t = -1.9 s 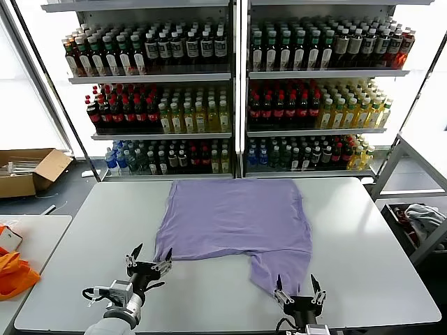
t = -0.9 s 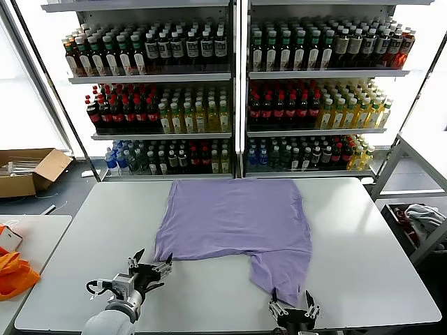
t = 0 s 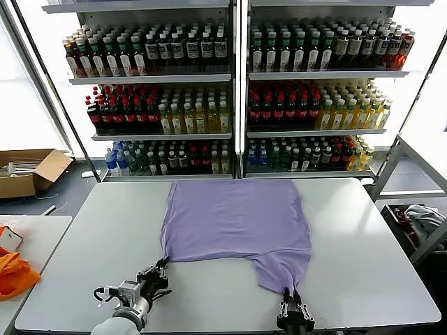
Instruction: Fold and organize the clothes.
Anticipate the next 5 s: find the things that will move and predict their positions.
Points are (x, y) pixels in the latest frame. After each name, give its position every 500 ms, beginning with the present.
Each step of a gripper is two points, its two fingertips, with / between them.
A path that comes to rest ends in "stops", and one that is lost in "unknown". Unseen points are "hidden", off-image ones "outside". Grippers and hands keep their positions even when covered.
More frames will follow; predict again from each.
purple T-shirt: (240, 224) (240, 223) (237, 215) (236, 207) (235, 205) (235, 205) (235, 205) (235, 205) (235, 206) (234, 209) (236, 216)
robot's left gripper: (165, 261)/(167, 261) (171, 254)/(172, 254) (169, 228)/(170, 228) (168, 208)/(169, 208) (164, 208)/(173, 208) (154, 214)/(177, 215) (154, 216)/(178, 217) (154, 217)/(177, 218) (159, 227)/(174, 227) (166, 233)/(168, 233) (160, 236)/(162, 236)
robot's right gripper: (293, 291)/(290, 291) (295, 259)/(293, 259) (293, 217)/(291, 217) (289, 196)/(286, 196) (291, 198)/(274, 198) (309, 213)/(283, 212) (323, 222)/(296, 219) (319, 231)/(293, 226) (309, 235)/(297, 233) (302, 234)/(299, 234) (310, 240)/(308, 239)

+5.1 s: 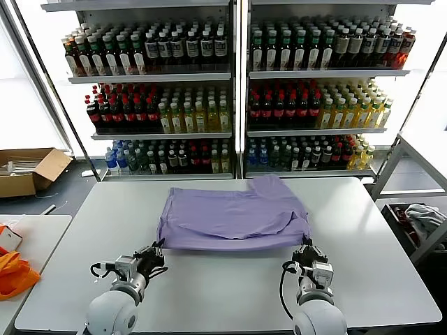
purple T-shirt: (237, 218) (244, 250) (246, 260) stops
robot's left gripper: (161, 240)/(163, 240) (160, 275)/(162, 275) (156, 293)/(167, 295) (146, 261)/(175, 264) (159, 227)/(187, 234) (172, 215)/(195, 221) (166, 210)/(188, 214) (163, 213)/(185, 216) (162, 218)/(184, 221) (174, 222)/(184, 224) (180, 221)/(181, 221)
robot's right gripper: (314, 248)/(312, 247) (329, 290)/(325, 289) (344, 299)/(320, 295) (365, 258)/(329, 251) (337, 207)/(307, 209) (312, 189)/(287, 192) (299, 192)/(276, 195) (295, 200)/(273, 202) (294, 205)/(272, 207) (289, 209)/(279, 210) (285, 209)/(283, 209)

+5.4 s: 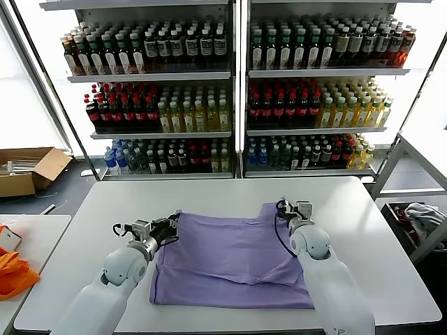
purple T-shirt: (244, 260) (242, 260) (240, 262) (240, 271) (240, 275) (240, 276) (241, 276) (241, 276) (241, 276) (241, 276) (222, 273)
robot's left gripper: (177, 214)/(178, 214) (172, 210)/(174, 210) (171, 219)/(172, 219) (169, 234)/(171, 234) (168, 252)/(170, 253) (165, 251)/(172, 253) (157, 242)/(181, 248) (149, 249)/(177, 252) (147, 261)/(174, 261) (158, 265)/(170, 266) (153, 256)/(155, 256)
robot's right gripper: (285, 197)/(283, 197) (290, 193)/(288, 193) (304, 215)/(302, 215) (308, 245)/(305, 245) (308, 259)/(306, 259) (314, 265)/(307, 264) (341, 245)/(314, 242) (343, 235)/(310, 232) (340, 236)/(308, 233) (340, 233)/(307, 230) (339, 231)/(306, 228)

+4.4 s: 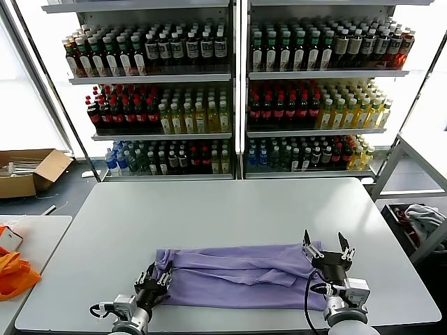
purple T-shirt: (241, 276) (239, 276) (155, 260) (124, 254) (151, 255) (155, 258) (160, 259) stops
robot's left gripper: (156, 265)/(171, 266) (159, 260)/(160, 260) (83, 230)/(85, 230) (64, 216)/(66, 216) (146, 228)/(147, 228) (178, 237)/(180, 237) (190, 247)/(197, 248) (197, 249)/(220, 254) (131, 225)/(159, 229) (115, 236)/(142, 237) (117, 243)/(142, 244)
robot's right gripper: (340, 234)/(307, 231) (339, 231)/(306, 228) (335, 227)/(303, 224) (332, 223)/(299, 221) (328, 227)/(295, 225) (325, 237)/(292, 234) (325, 240)/(292, 236) (322, 239)/(290, 236) (318, 236)/(286, 234) (318, 238)/(286, 236) (319, 241)/(287, 238)

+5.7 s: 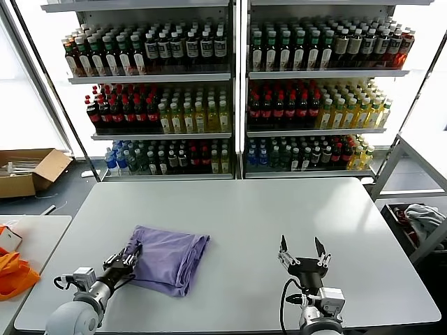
purple T-shirt: (163, 260) (115, 250) (71, 240) (67, 234) (141, 237) (159, 240) (177, 242) (191, 244) stops
robot's left gripper: (130, 248)/(140, 248) (121, 245)/(123, 245) (25, 212)/(28, 212) (61, 200)/(64, 200) (184, 221)/(186, 221) (221, 219)/(231, 223) (188, 212)/(213, 222) (155, 229)/(181, 241) (150, 251)/(172, 264) (154, 259)/(175, 272) (153, 258)/(174, 271)
robot's right gripper: (317, 239)/(285, 236) (318, 237)/(286, 234) (314, 235)/(282, 232) (319, 240)/(288, 237) (324, 252)/(292, 248) (311, 254)/(281, 250) (275, 245)/(250, 237) (249, 242)/(227, 232) (244, 242)/(222, 232) (242, 241)/(221, 231) (238, 245)/(220, 237)

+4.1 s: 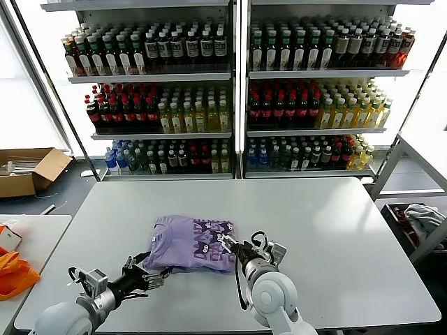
purple T-shirt: (191, 244) (191, 244) (191, 244) (190, 244) (189, 243) (191, 242) (195, 240) (198, 239) (210, 239) (222, 239) (235, 239)
robot's left gripper: (150, 253)/(172, 265) (155, 260)/(177, 273) (151, 258)/(173, 270) (152, 255)/(174, 268) (148, 251)/(170, 266) (143, 249)/(165, 264) (132, 246)/(154, 261) (124, 243)/(148, 254) (137, 240)/(162, 248) (138, 237)/(164, 244) (137, 230)/(164, 236)
robot's right gripper: (244, 242)/(222, 232) (243, 242)/(221, 232) (235, 244)/(220, 237) (228, 242)/(225, 241) (226, 241)/(224, 240) (226, 243)/(224, 242) (234, 246)/(233, 246) (238, 247)/(236, 247) (236, 244)/(234, 244) (241, 244)/(240, 243) (274, 232)/(272, 231)

